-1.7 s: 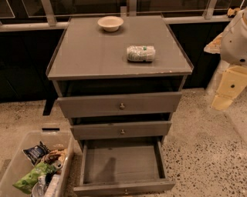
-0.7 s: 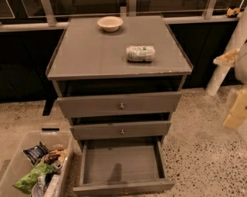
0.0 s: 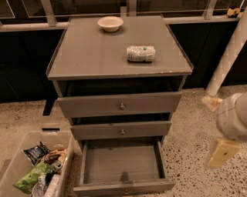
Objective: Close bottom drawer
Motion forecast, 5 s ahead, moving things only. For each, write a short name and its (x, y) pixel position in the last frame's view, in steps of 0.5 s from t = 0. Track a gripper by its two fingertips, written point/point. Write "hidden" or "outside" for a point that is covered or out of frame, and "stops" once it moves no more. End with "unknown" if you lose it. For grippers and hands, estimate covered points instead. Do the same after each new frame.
robot gripper with yellow fingers: (203, 99)/(211, 166) (195, 135)/(197, 189) (189, 155)/(189, 195) (184, 167)/(185, 195) (179, 178)/(180, 195) (168, 179)/(168, 195) (160, 180)/(158, 195) (156, 181)/(153, 195) (156, 183)/(152, 195) (156, 190)/(152, 195) (156, 195)/(152, 195)

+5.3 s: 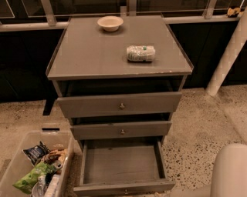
gray wooden drawer with brass knob: (123, 166) (123, 164) (123, 164) (123, 163) (123, 160) (123, 156) stops
robot gripper with yellow fingers: (156, 194)/(151, 195) (156, 186)/(151, 195) (156, 183)/(151, 195) (156, 182)/(151, 195) (156, 178)/(151, 195) (157, 166)/(148, 194) (157, 156)/(146, 184) (157, 159)/(145, 187) (157, 166)/(144, 194) (155, 164)/(145, 193) (152, 162)/(148, 193)

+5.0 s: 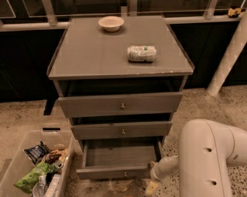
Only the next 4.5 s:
gray wooden drawer with brass knob: (123, 155) (123, 155) (123, 155) (123, 155) (123, 155) (123, 152) (123, 149) (123, 148) (122, 146) (122, 144)
robot gripper with yellow fingers: (152, 162)/(148, 193) (151, 168)/(147, 195) (151, 173)/(146, 195) (150, 172)/(144, 195) (150, 170)/(144, 195) (149, 165)/(142, 193) (149, 160)/(141, 188) (149, 157)/(141, 183) (149, 154)/(140, 181) (149, 151)/(140, 178)

